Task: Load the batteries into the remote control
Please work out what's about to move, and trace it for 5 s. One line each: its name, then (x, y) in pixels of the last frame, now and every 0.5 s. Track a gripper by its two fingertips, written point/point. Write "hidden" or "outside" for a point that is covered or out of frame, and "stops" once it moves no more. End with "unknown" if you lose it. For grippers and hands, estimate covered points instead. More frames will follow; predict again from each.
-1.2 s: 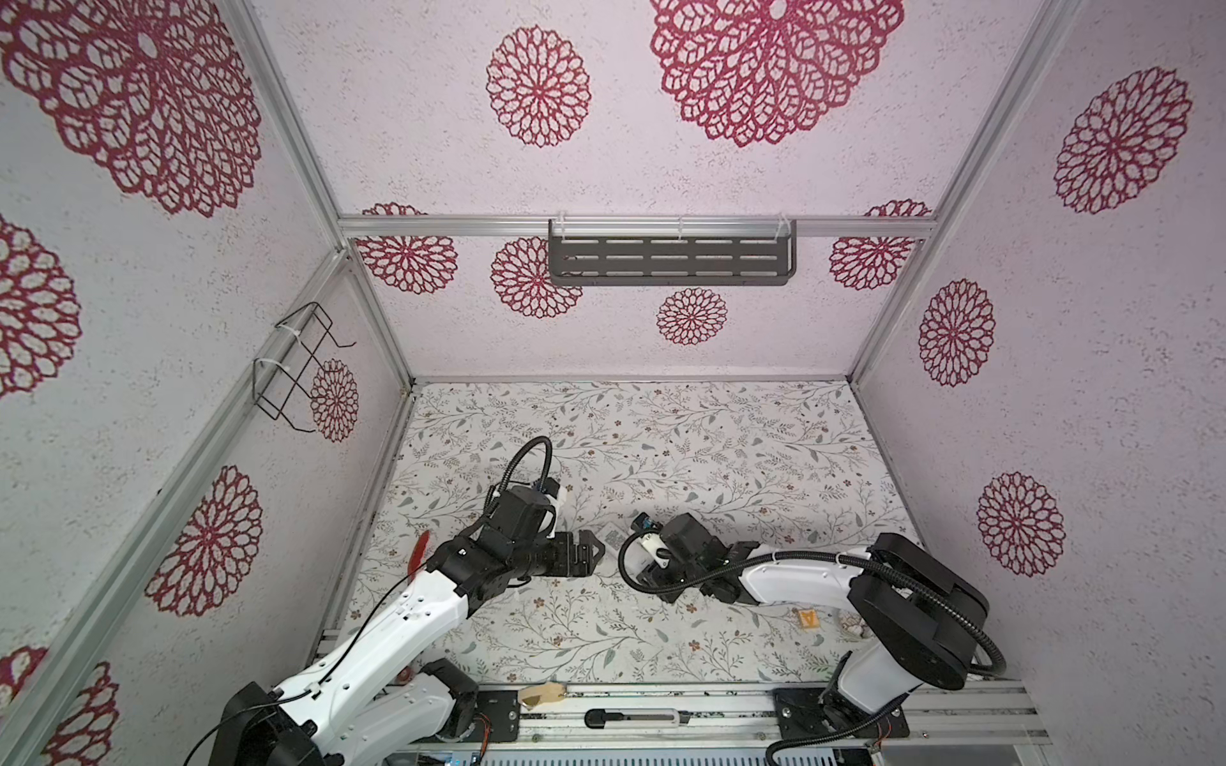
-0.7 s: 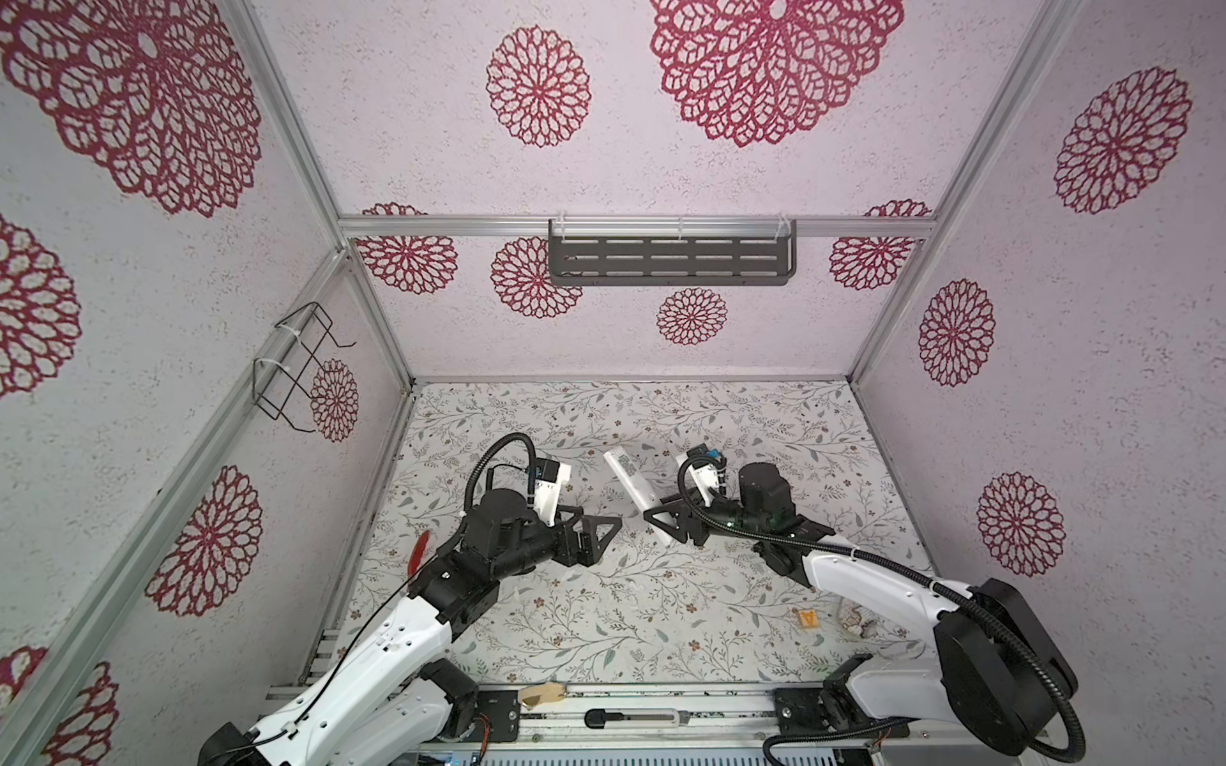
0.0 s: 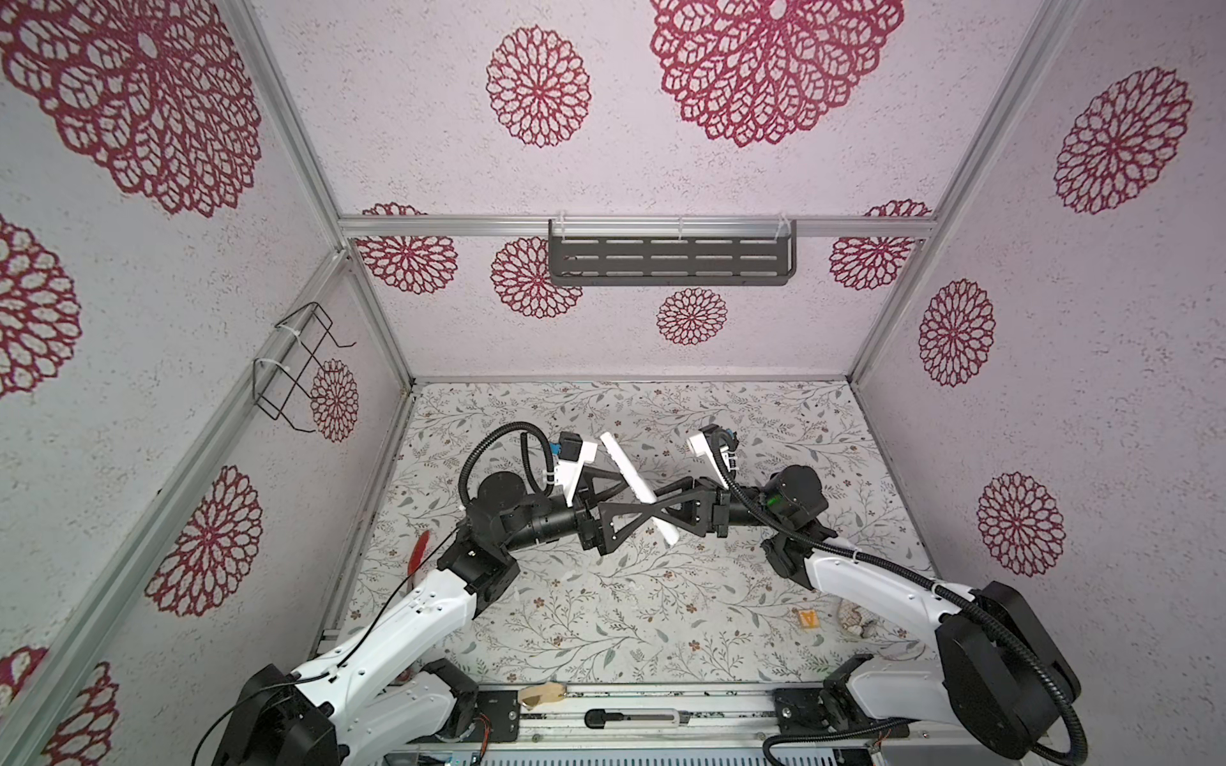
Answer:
white remote control: (640, 488) (643, 490) (645, 492) (642, 492) (615, 504) (608, 536) (621, 543) stops
robot's left gripper: (631, 479)/(651, 509) (635, 460)/(647, 489) (642, 467)/(647, 484) (636, 468)/(645, 482) (603, 487)/(620, 495) (589, 530)/(611, 528) (614, 525)/(639, 524) (618, 529)/(643, 528) (602, 518)/(643, 517) (490, 468)/(542, 466) (414, 509)/(466, 491)
robot's right gripper: (651, 507)/(645, 499) (655, 512)/(648, 504) (659, 516)/(649, 506) (655, 517)/(645, 506) (641, 522)/(653, 506) (668, 545)/(700, 530) (694, 558)/(732, 541) (698, 565)/(737, 548) (700, 558)/(740, 541) (718, 517)/(762, 504) (764, 507)/(811, 502)

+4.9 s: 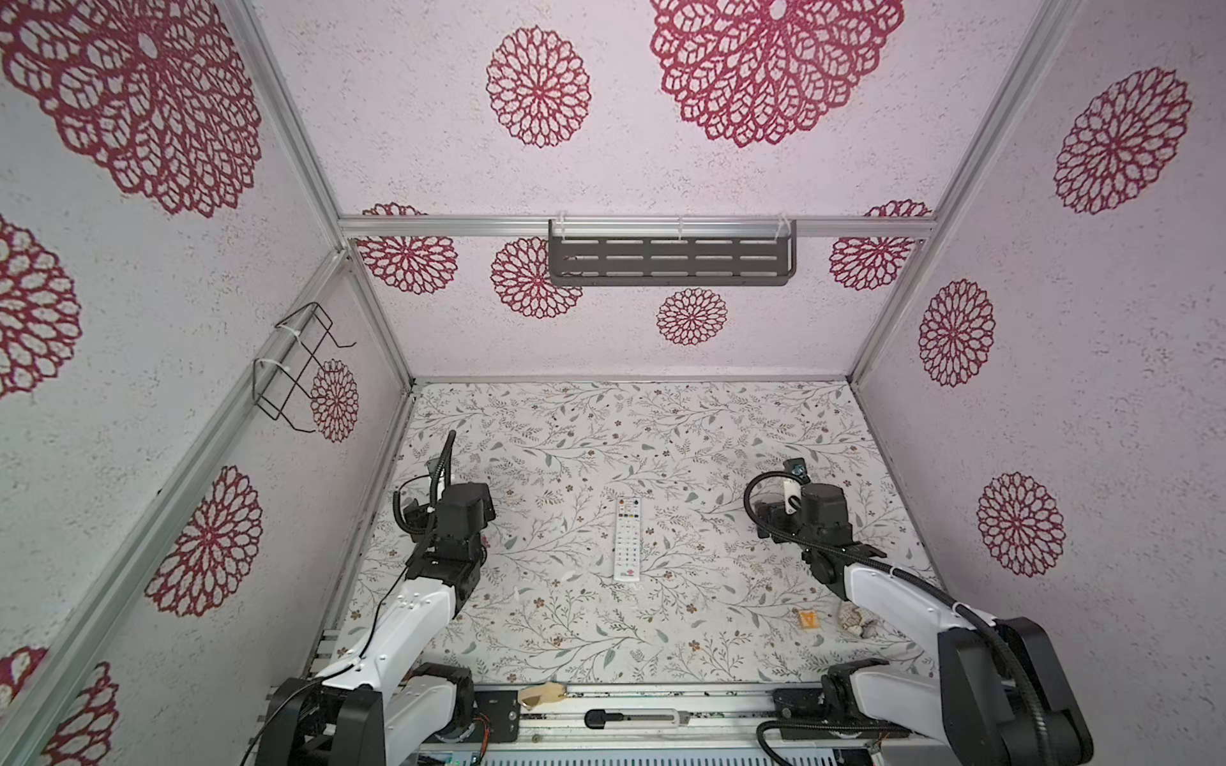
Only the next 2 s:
robot's left gripper: (415, 503)/(467, 486) (414, 494)/(465, 478) (422, 471)/(471, 459) (415, 480)/(463, 465) (412, 477)/(460, 461)
robot's right gripper: (758, 505)/(805, 499) (777, 487)/(824, 486) (783, 483)/(830, 485) stops

